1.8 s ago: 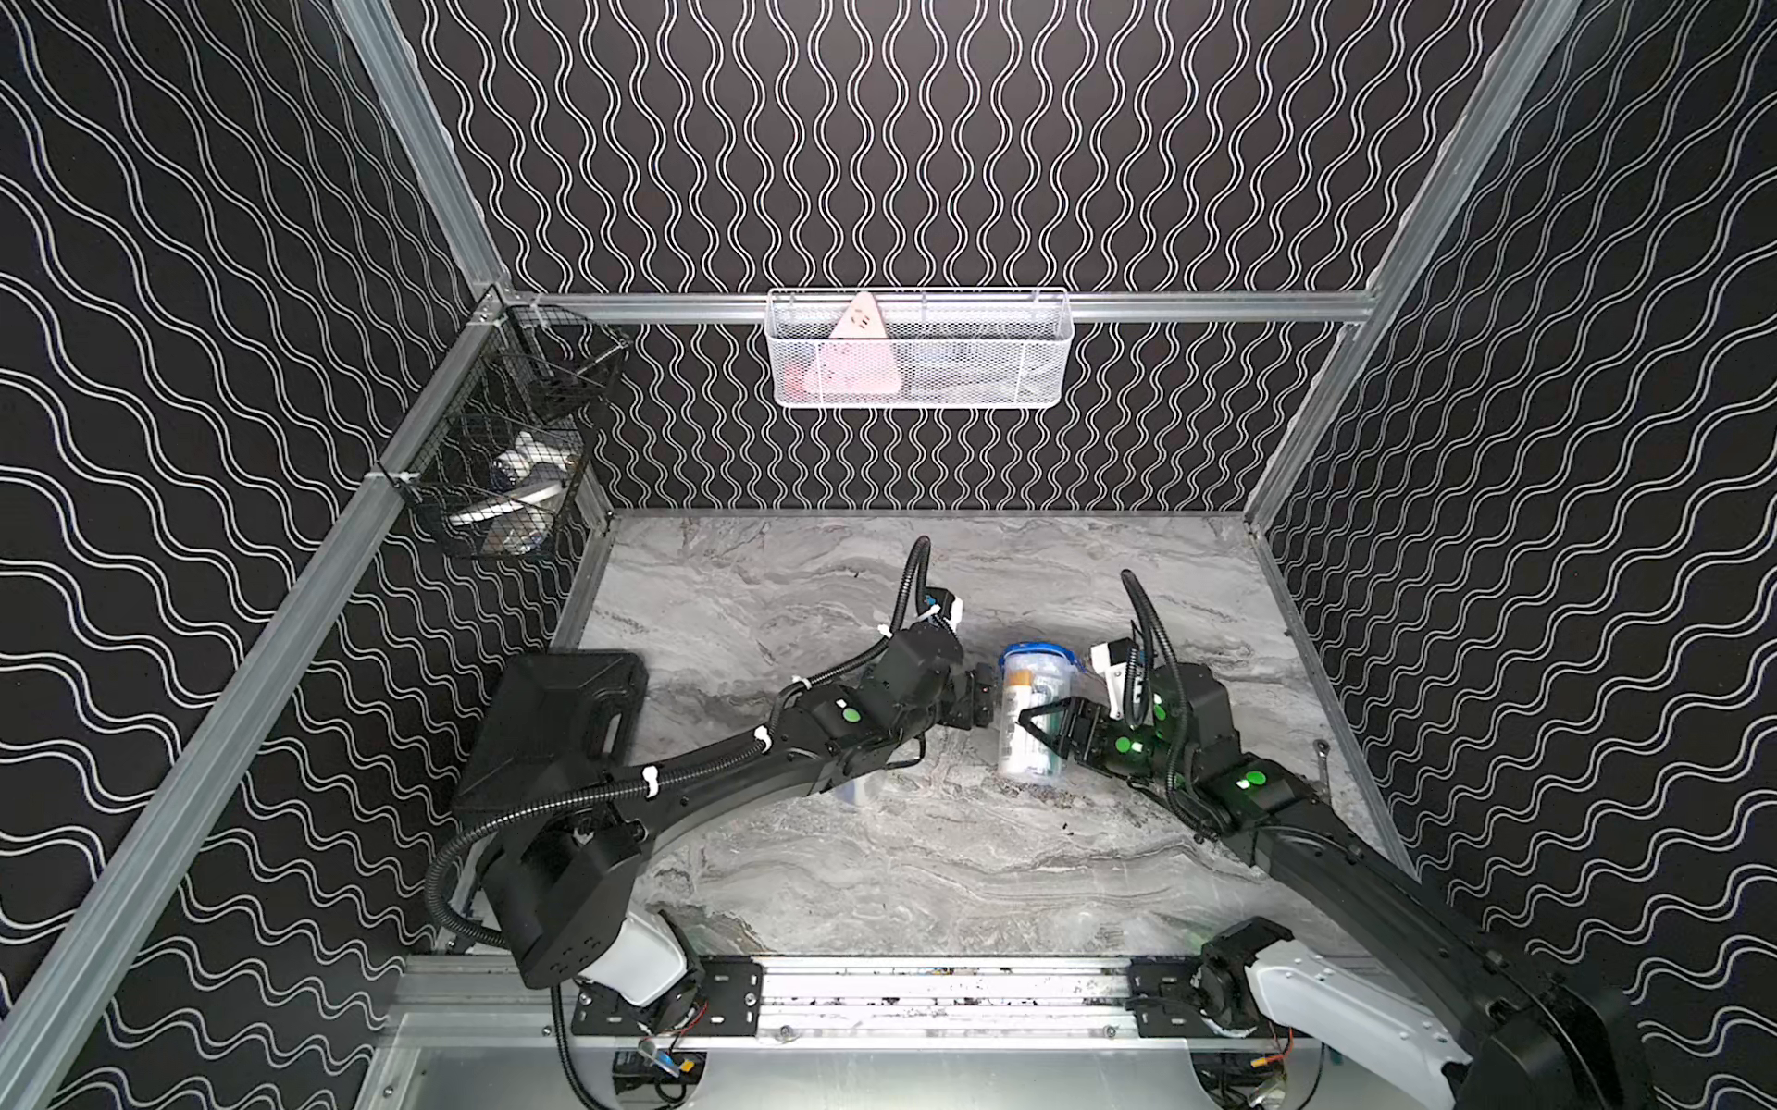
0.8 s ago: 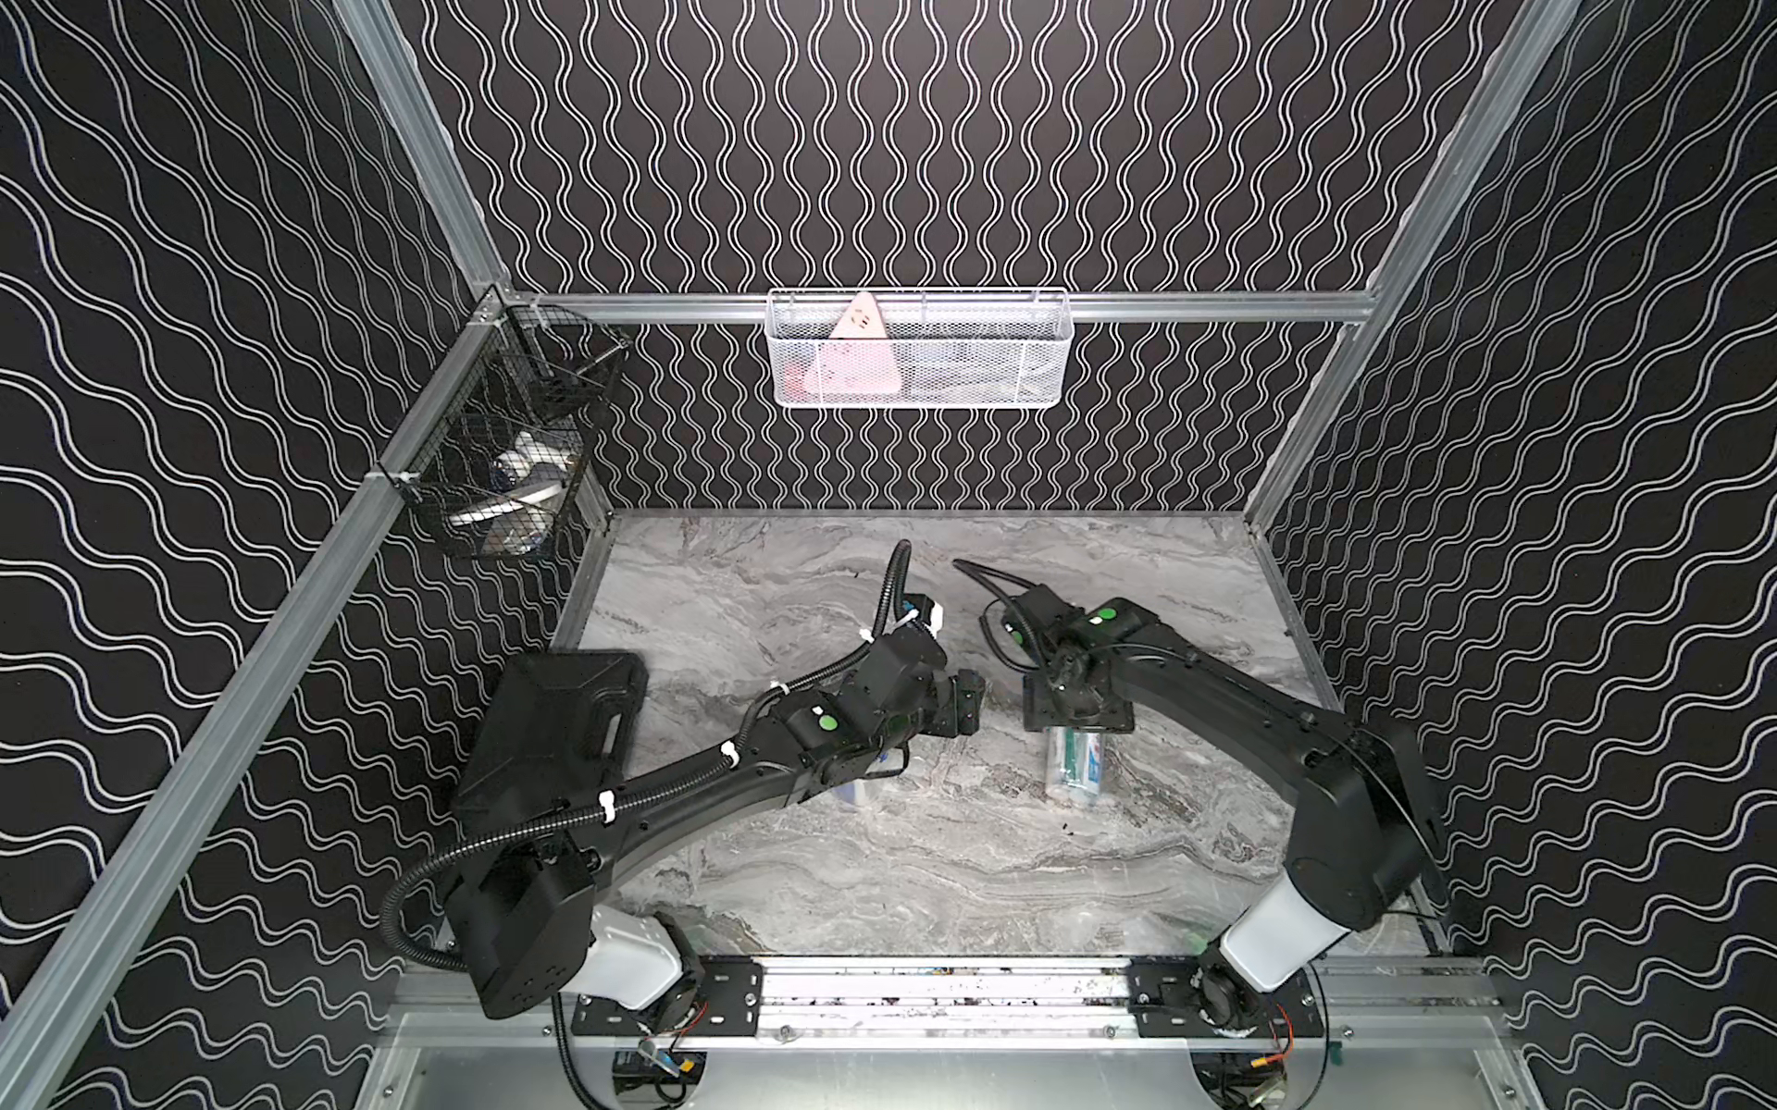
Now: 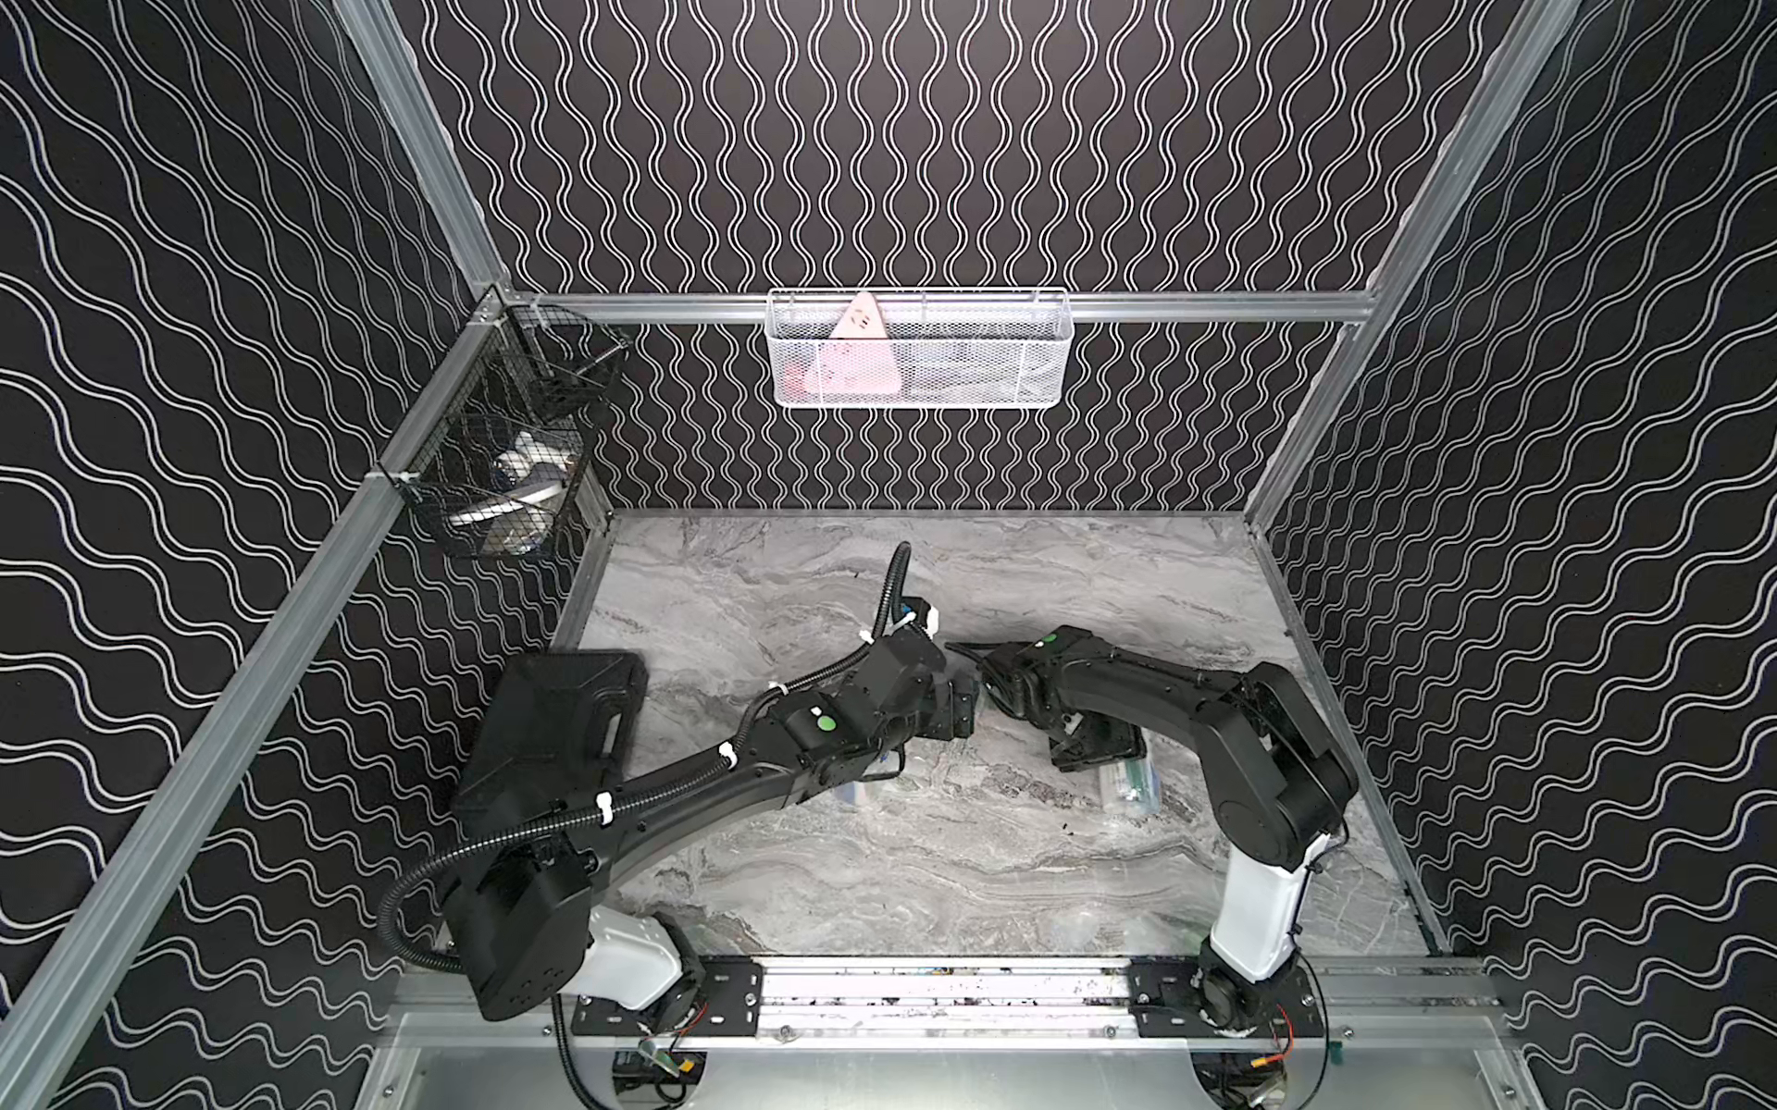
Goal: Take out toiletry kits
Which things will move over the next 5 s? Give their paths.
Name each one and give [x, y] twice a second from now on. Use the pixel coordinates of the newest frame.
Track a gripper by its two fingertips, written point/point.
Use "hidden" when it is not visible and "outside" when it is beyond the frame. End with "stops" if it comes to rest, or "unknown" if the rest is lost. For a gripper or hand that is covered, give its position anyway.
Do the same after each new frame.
clear plastic container: [1122, 763] [1106, 756] [1082, 749] [1061, 744] [1062, 746] [1067, 751] stops
robot's left gripper: [919, 682]/[977, 688] [920, 682]/[978, 687] [936, 685]/[996, 695] [988, 685]/[1052, 711] [982, 674]/[1044, 702] [1003, 664]/[1061, 692] [1004, 670]/[1058, 697] [995, 658]/[1023, 673] [974, 656]/[1016, 680] [1007, 688]/[1046, 719] [1019, 673]/[1058, 703]
robot's right gripper: [1096, 762]/[1140, 753] [1119, 767]/[1155, 763] [1051, 737]/[1090, 746] [1040, 741]/[1077, 749] [1039, 740]/[1076, 748] [1039, 753]/[1077, 761] [1045, 758]/[1085, 766] stops

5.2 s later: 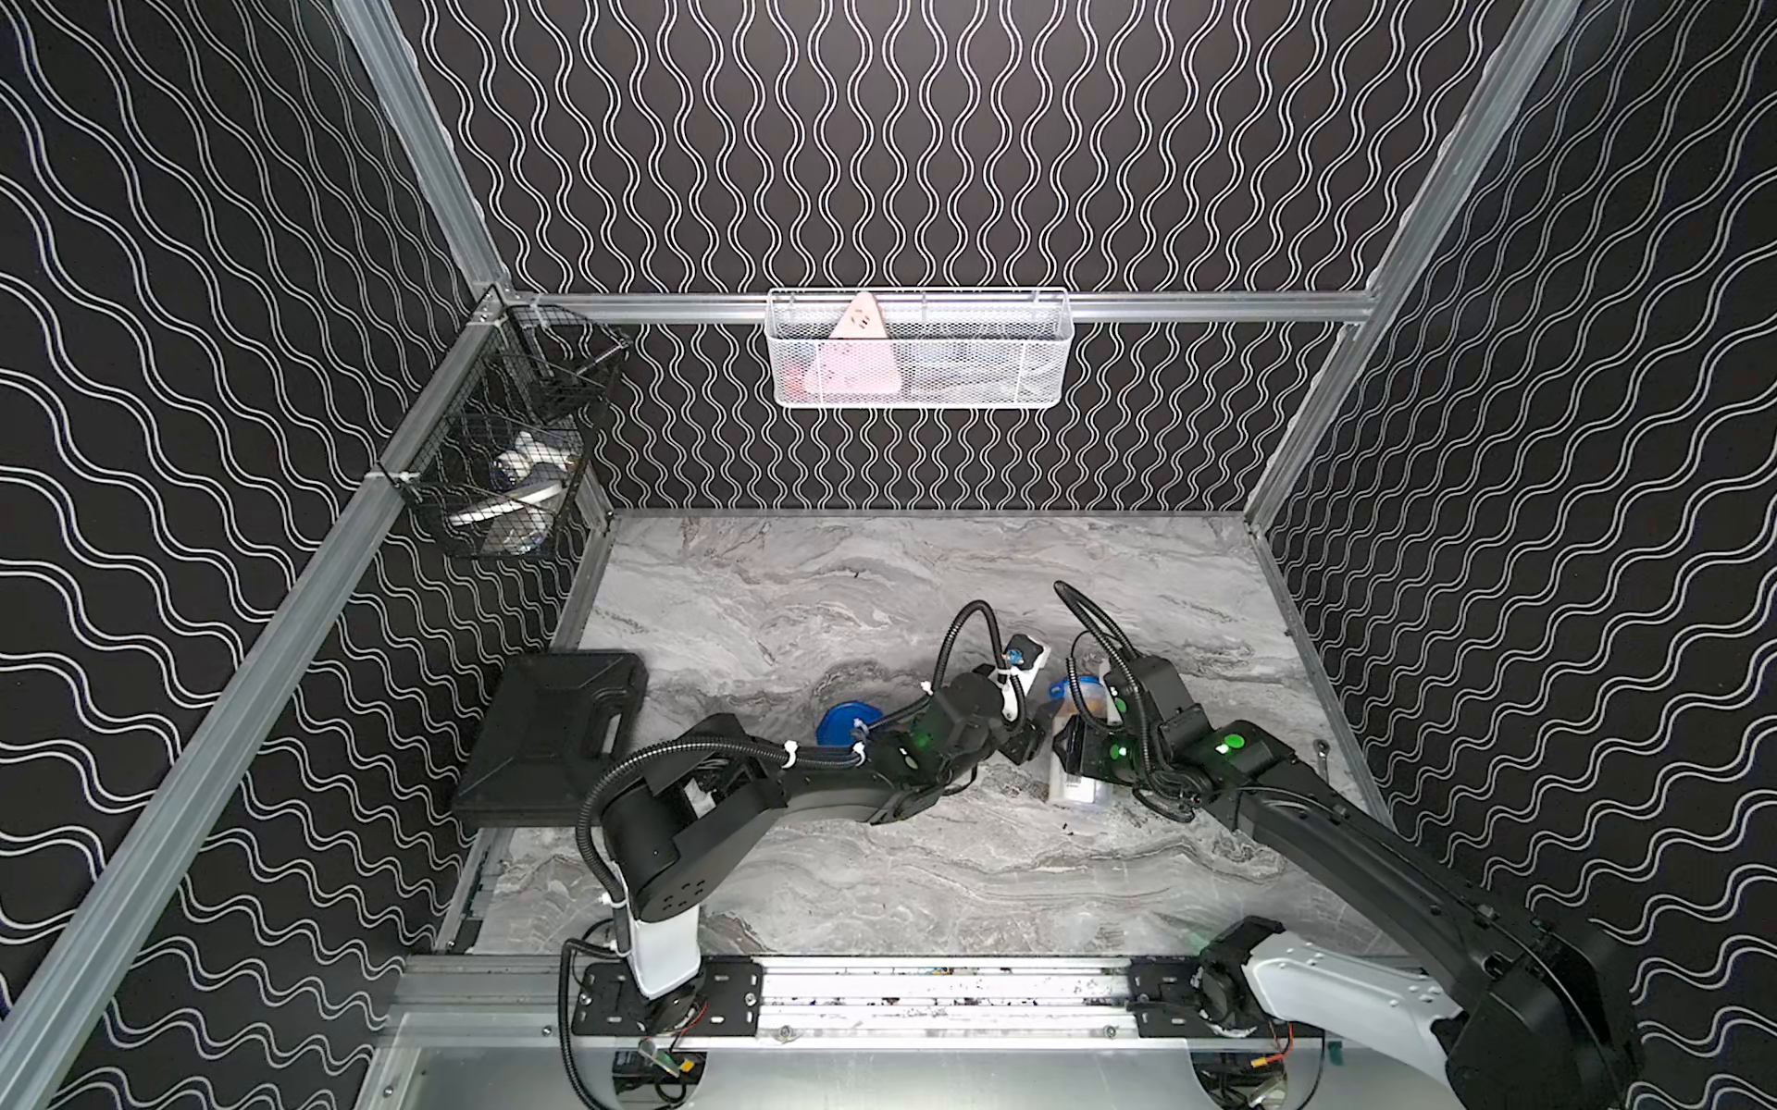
clear plastic container: [1080, 749] [1077, 749] [1073, 756] [1053, 737] [1059, 726] [1049, 719] [1035, 686] [1046, 658] [1052, 648] [1064, 643] [1085, 660]
blue snap lid: [1080, 688] [1027, 710] stops
white bottle with orange cap: [1066, 746] [1066, 746] [1062, 754] [1050, 734] [1052, 720] [1049, 713] [1036, 681] [1037, 655] [1041, 643] [1051, 639] [1061, 635]
robot's left gripper: [1020, 671]/[1059, 698] [953, 639]/[988, 652] [936, 634]/[985, 644] [982, 682]/[1029, 686] [1021, 700]/[1073, 701] [1056, 684]/[1087, 682] [1041, 651]/[1064, 640] [1056, 621]/[1067, 612] [1064, 611]/[1072, 601] [1077, 612]/[1084, 600] [1018, 588]/[1058, 573]
robot's right gripper: [1053, 745]/[1094, 752] [1053, 749]/[1094, 756] [1050, 762]/[1089, 769] [1034, 734]/[1070, 734] [1032, 722]/[1069, 718] [1022, 719]/[1060, 713] [1027, 722]/[1081, 718] [1041, 673]/[1052, 688] [1043, 682]/[1046, 690] [1042, 684]/[1043, 687] [1055, 697]/[1080, 715]

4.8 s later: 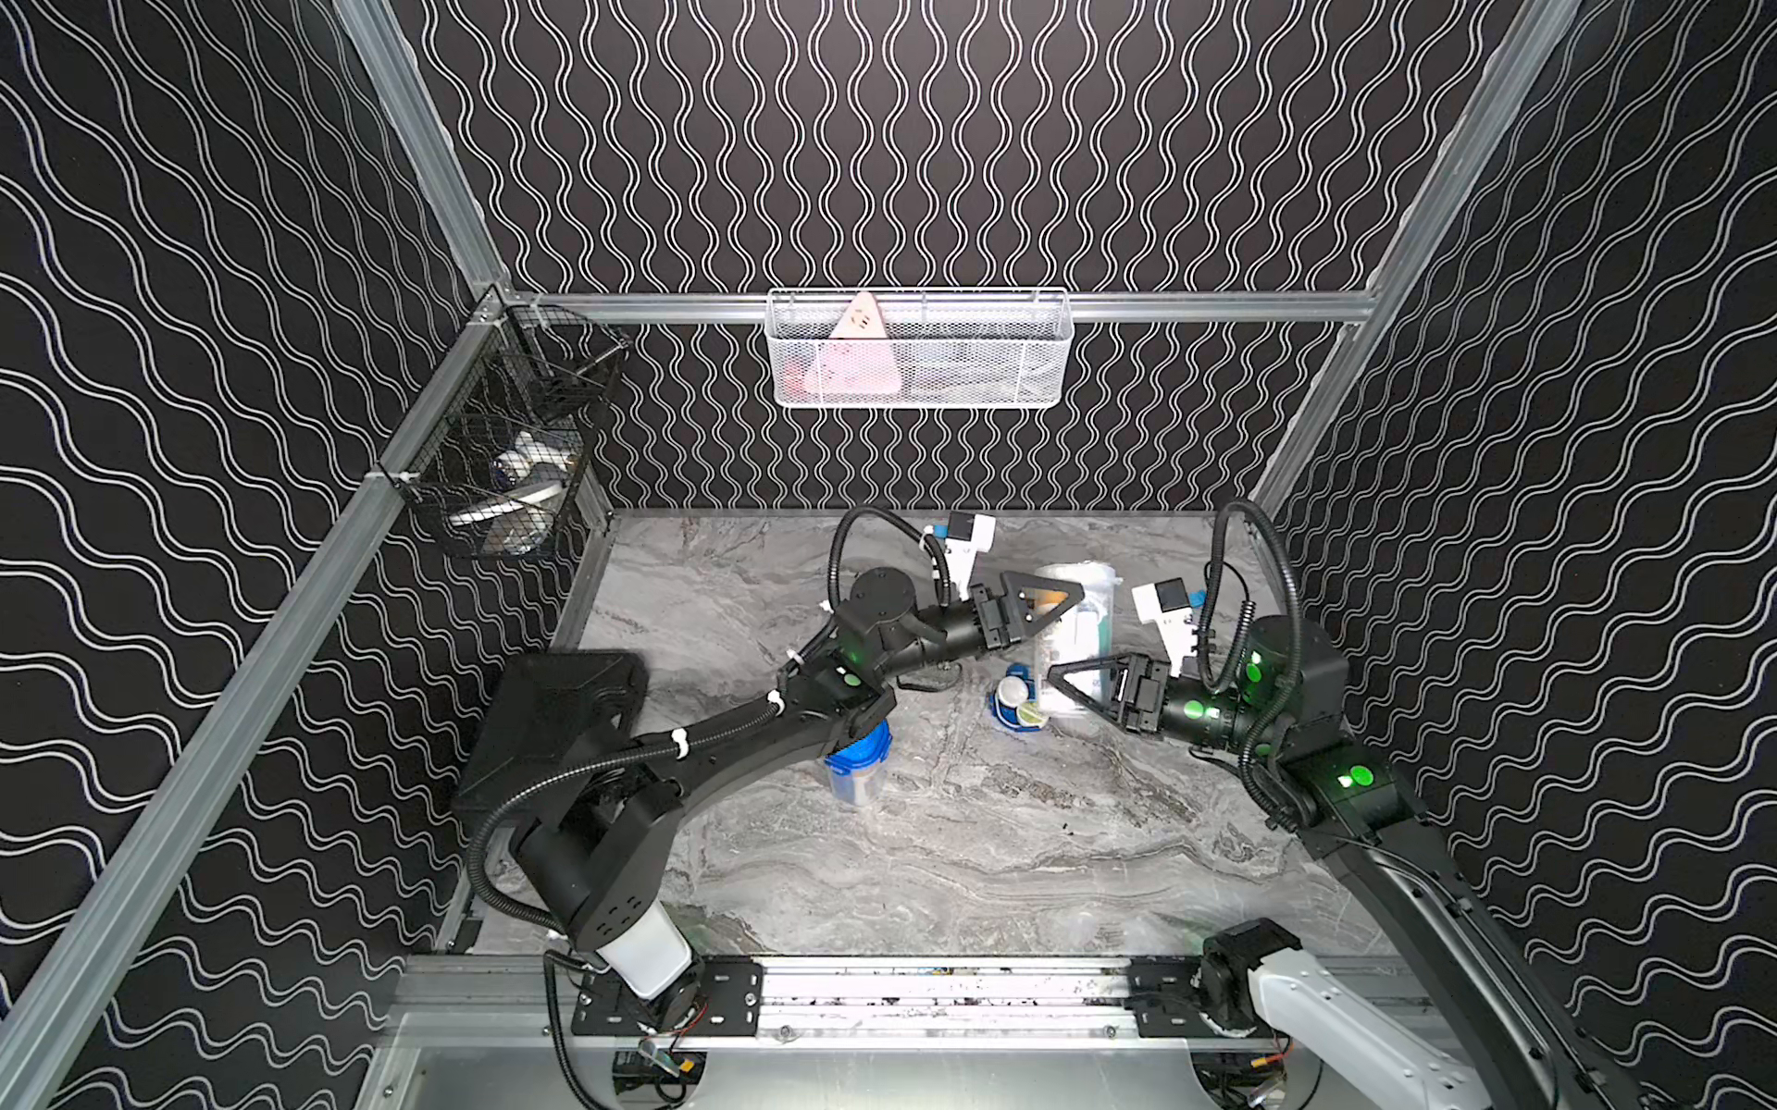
clear plastic container: [1077, 638] [1097, 693] [1116, 744] [1119, 736] [1121, 709] [1135, 749] [1153, 786] [1163, 798] [1163, 803] [1163, 805] hidden
white bottle with orange cap: [1061, 635] hidden hidden [1102, 691] [1088, 669] stops
toothbrush and toothpaste packet: [1094, 635] [1110, 687] [1124, 735] [1132, 704] [1155, 692] [1161, 689] [1163, 688] [1163, 688] [1163, 688] [1163, 688] hidden
robot's left gripper: [1057, 606]/[1079, 590] [937, 624]/[995, 618] [897, 672]/[958, 666] [893, 672]/[955, 666] [893, 678]/[956, 671] [885, 677]/[949, 670] [836, 664]/[904, 662] [794, 685]/[867, 686] [790, 692]/[861, 694] [781, 714]/[852, 713] [802, 703]/[874, 702]
robot's right gripper: [1051, 674]/[1063, 682] [1069, 775]/[1108, 803] [1081, 722]/[1103, 765] [1088, 716]/[1101, 763] [1099, 678]/[1108, 727] [1078, 739]/[1124, 764] [1138, 787]/[1192, 803] [1150, 787]/[1203, 803] [1153, 794]/[1205, 811] [1122, 798]/[1196, 817] [1060, 702]/[1137, 721]

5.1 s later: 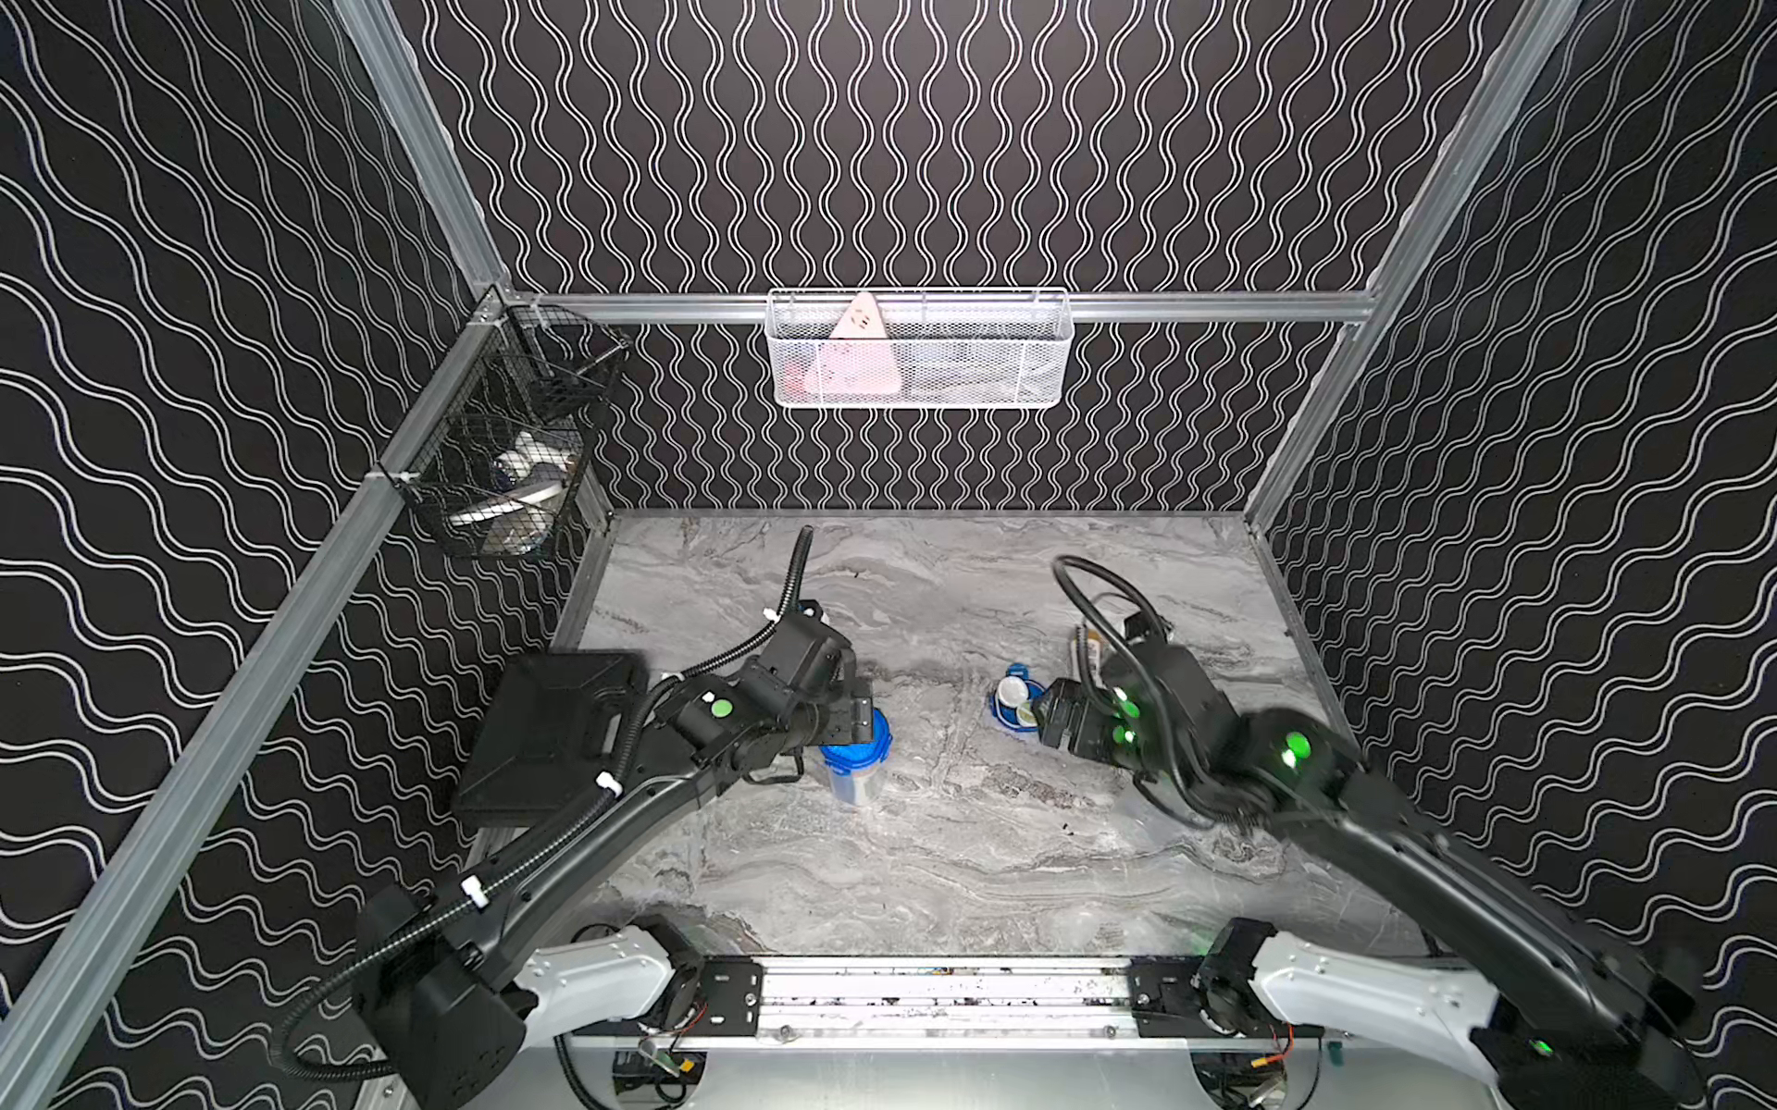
robot's left gripper: [801, 705]/[869, 704] [805, 743]/[863, 736] [816, 737]/[862, 728] [814, 742]/[853, 736] [816, 741]/[852, 734] [803, 728]/[837, 721] [798, 728]/[833, 721] [788, 742]/[835, 731] [818, 722]/[860, 716] [821, 742]/[862, 735] [817, 720]/[869, 711]
robot's right gripper: [1033, 705]/[1104, 724] [939, 734]/[955, 745] [894, 755]/[900, 765] [881, 747]/[885, 759] [878, 745]/[883, 755] [885, 746]/[887, 749] [888, 728]/[901, 737] [866, 771]/[902, 782] [891, 753]/[901, 757] [898, 713]/[908, 716] [906, 771]/[932, 782]

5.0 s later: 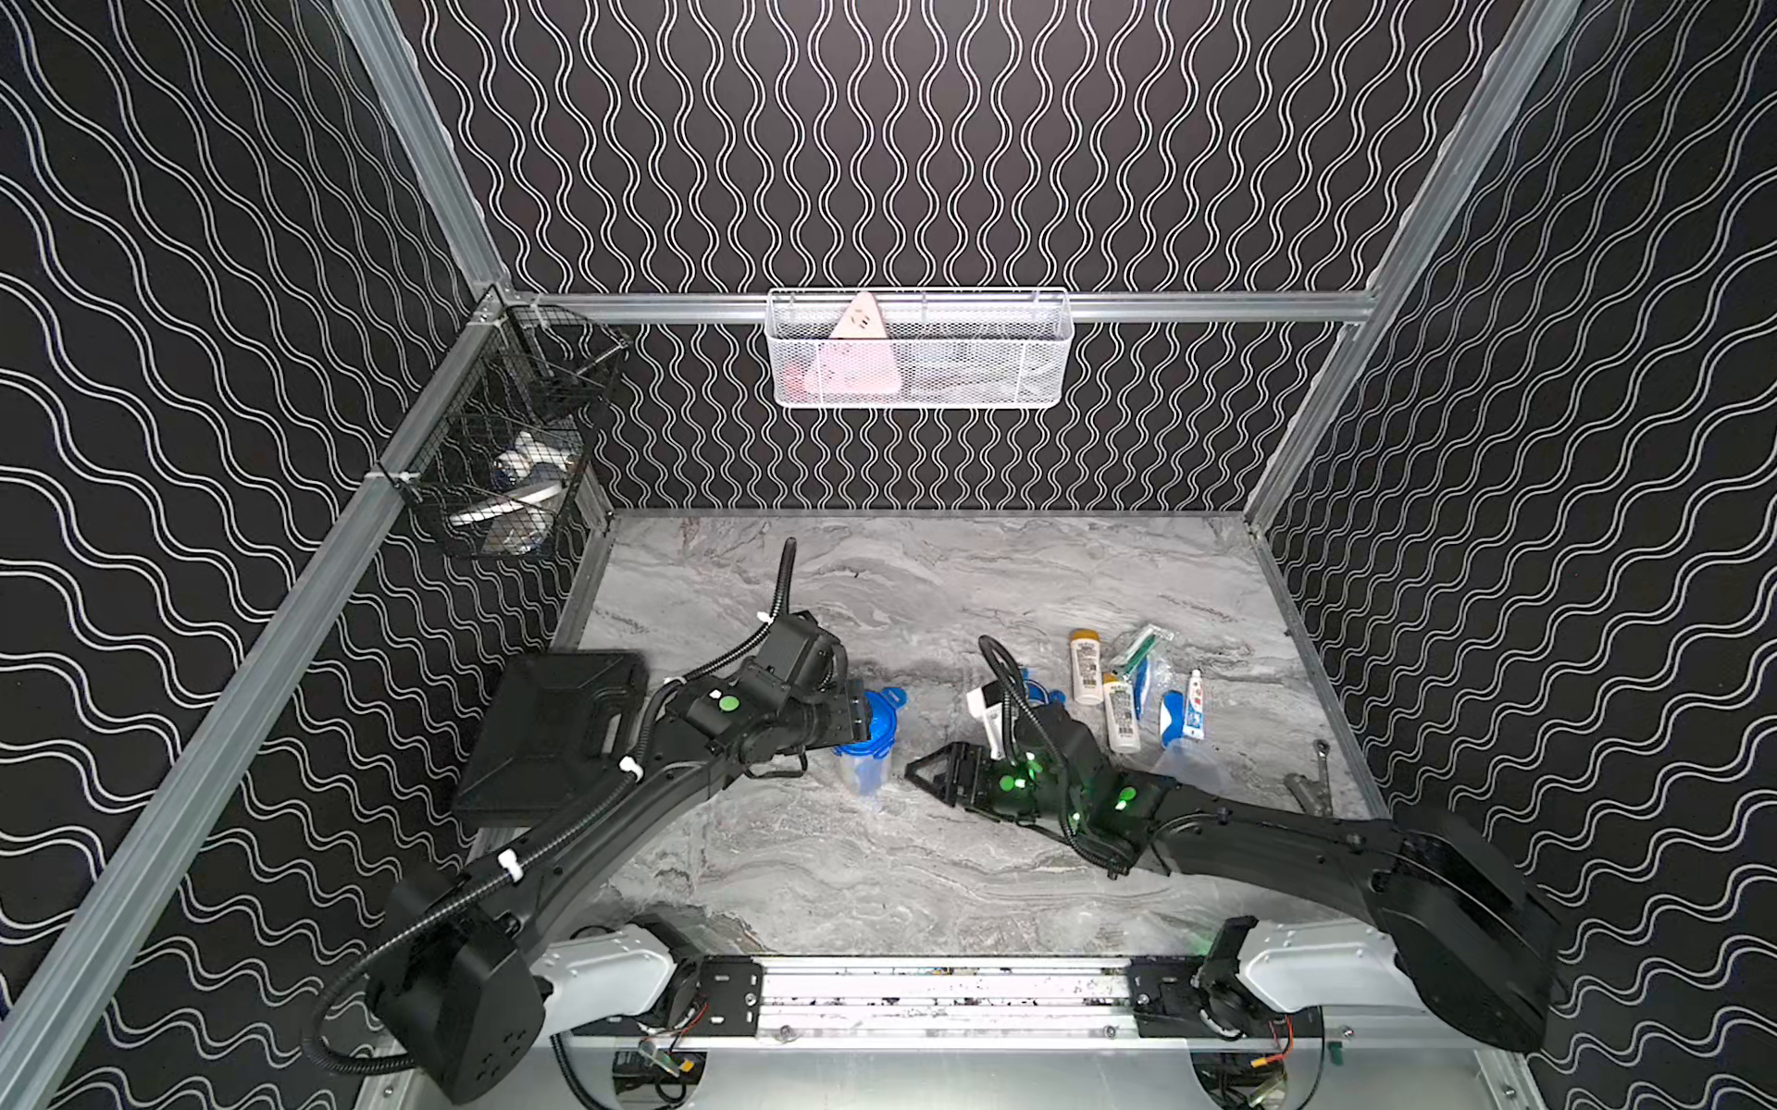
clear container with blue lid: [863, 738] [865, 735] [867, 730] [869, 727] [869, 724] [866, 721] [866, 718] [868, 714] stops
robot's right gripper: [906, 771]/[932, 782] [853, 769]/[865, 773] [894, 743]/[907, 748] [906, 741]/[921, 756] [901, 722]/[905, 740] [890, 719]/[893, 731] [898, 718]/[901, 725] [891, 705]/[909, 718] [862, 766]/[881, 770] [888, 727]/[906, 731] [909, 685]/[926, 690]

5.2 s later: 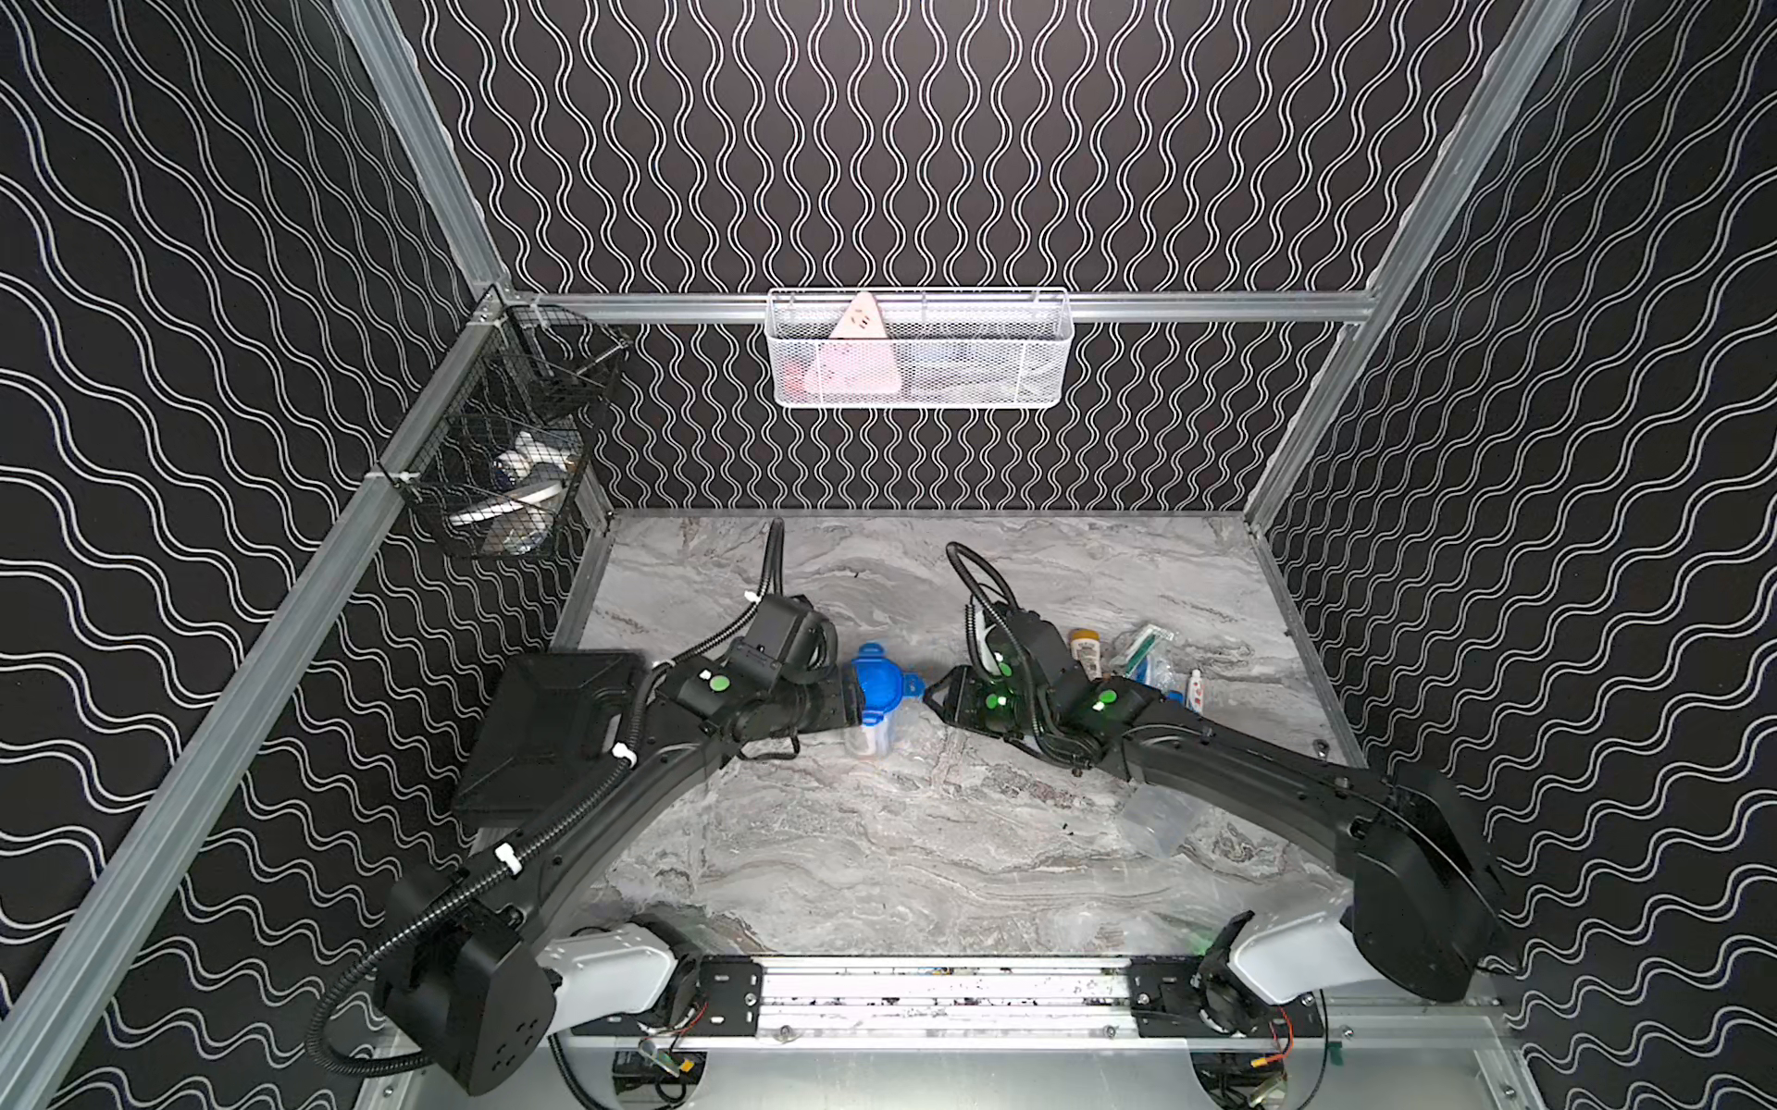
robot's left gripper: [814, 706]/[863, 699] [794, 668]/[842, 658] [808, 652]/[848, 641] [810, 686]/[850, 676] [797, 685]/[845, 677] [845, 678]/[895, 672] stops
robot's right gripper: [923, 696]/[942, 702] [892, 709]/[912, 714] [873, 719]/[895, 724] [909, 703]/[934, 709] [945, 688]/[972, 693] [923, 704]/[939, 718] [912, 693]/[920, 707] [913, 693]/[918, 702] [907, 694]/[910, 704] stops

